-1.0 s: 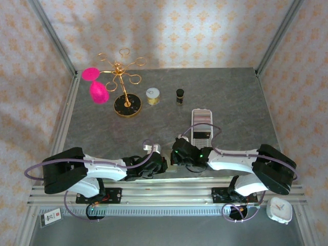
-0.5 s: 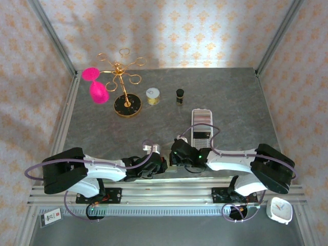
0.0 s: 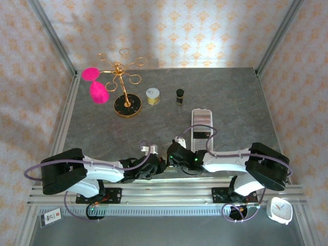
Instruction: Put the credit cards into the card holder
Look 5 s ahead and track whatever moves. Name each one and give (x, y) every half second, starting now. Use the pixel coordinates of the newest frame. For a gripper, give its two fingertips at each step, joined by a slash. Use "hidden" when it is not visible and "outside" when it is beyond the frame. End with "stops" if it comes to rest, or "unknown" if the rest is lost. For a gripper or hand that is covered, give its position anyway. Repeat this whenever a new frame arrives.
robot's left gripper: (166, 164)/(166, 164) (163, 165)/(163, 165) (156, 162)/(156, 162) (146, 157)/(146, 157) (134, 145)/(140, 143) (115, 129)/(134, 124) (90, 122)/(108, 112) (83, 125)/(101, 117) (89, 119)/(107, 114) (88, 116)/(106, 111) (88, 116)/(106, 111)
robot's right gripper: (169, 158)/(169, 158) (168, 159)/(168, 159) (168, 160)/(168, 160) (167, 160)/(167, 160) (157, 156)/(165, 155) (180, 122)/(196, 122) (228, 105)/(248, 113) (230, 114)/(249, 121) (227, 114)/(245, 119) (219, 111)/(237, 114) (219, 111)/(237, 114)

